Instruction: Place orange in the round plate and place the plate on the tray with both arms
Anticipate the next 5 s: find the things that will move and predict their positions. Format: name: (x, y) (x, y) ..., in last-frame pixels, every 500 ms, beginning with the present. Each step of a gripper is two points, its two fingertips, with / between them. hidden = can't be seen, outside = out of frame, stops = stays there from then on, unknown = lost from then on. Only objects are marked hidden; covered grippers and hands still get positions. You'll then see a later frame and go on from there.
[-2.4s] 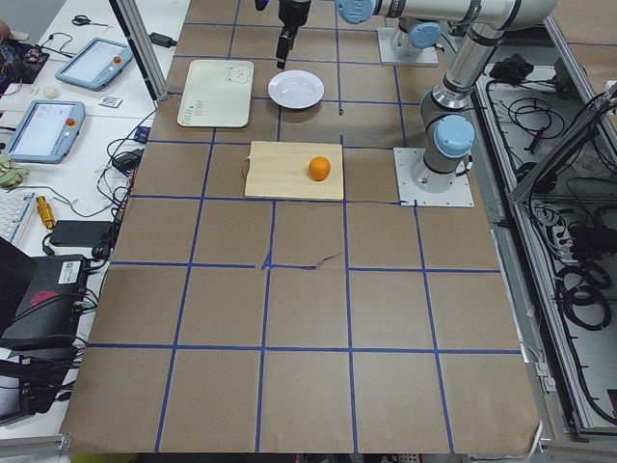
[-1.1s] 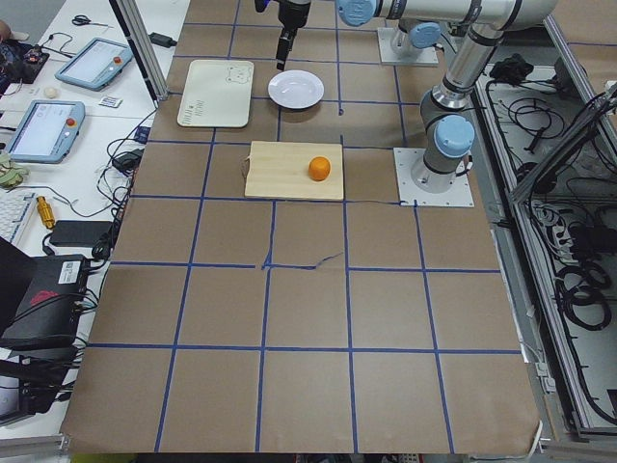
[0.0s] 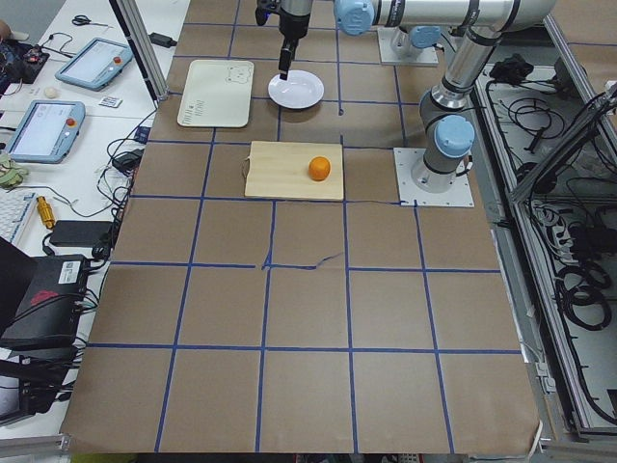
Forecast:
orange: (319, 169) (319, 169) (319, 169) (319, 169) (318, 168) (317, 166) (315, 165) (310, 146) (304, 117) (298, 90) (297, 89)
robot's left gripper: (283, 81)/(290, 62) (301, 124)/(304, 105) (319, 153)/(322, 135) (322, 170)/(323, 152) (326, 173)/(326, 154) (322, 179)/(323, 160) (321, 179)/(321, 164) (303, 161)/(302, 145) (299, 120)/(296, 105) (302, 99)/(297, 86) (300, 98)/(295, 84)

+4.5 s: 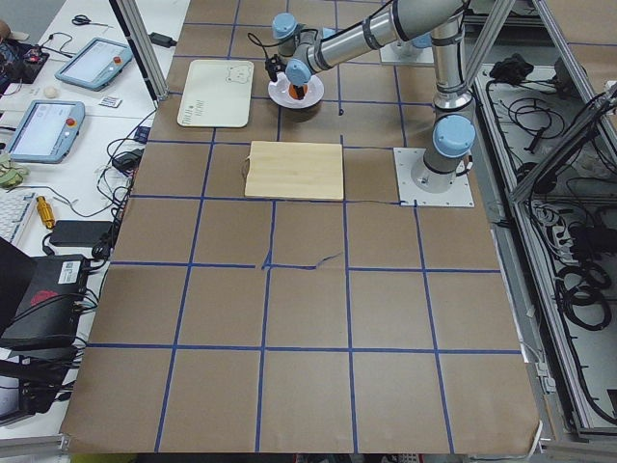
robot's left gripper: (302, 100)/(297, 87) (300, 98)/(295, 85) (292, 89)/(286, 72) (288, 83)/(283, 65) (293, 73)/(290, 54) (307, 62)/(305, 44) (310, 68)/(307, 51) stops
robot's right gripper: outside outside outside (281, 4)/outside (279, 35)/(281, 26) (288, 69)/(289, 63) (295, 78)/(296, 73) (300, 82)/(301, 76) (302, 84)/(303, 80) (299, 83)/(299, 82) (295, 80)/(296, 80)

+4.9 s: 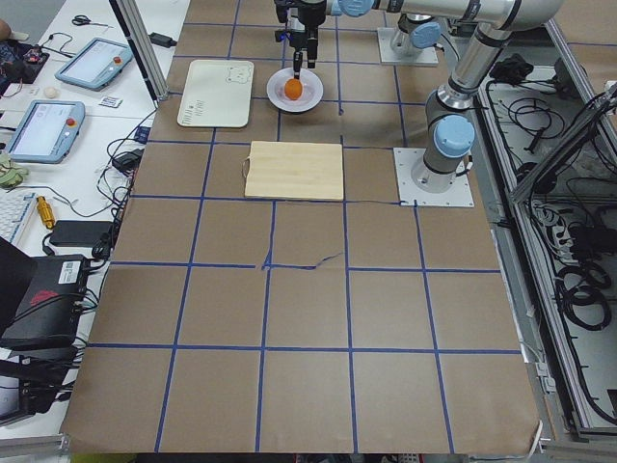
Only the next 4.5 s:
orange: (293, 89) (279, 79) (256, 72) (223, 76) (214, 90) stops
white round plate: (294, 90) (280, 79) (258, 73) (225, 76) (221, 86) stops
robot's right gripper: (297, 82)/(297, 81) (286, 74)/(287, 74) (261, 59)/(262, 59) (233, 67)/(234, 67) (229, 74)/(231, 74) (224, 68)/(229, 67) (226, 43)/(233, 35) (251, 11)/(256, 1) outside outside

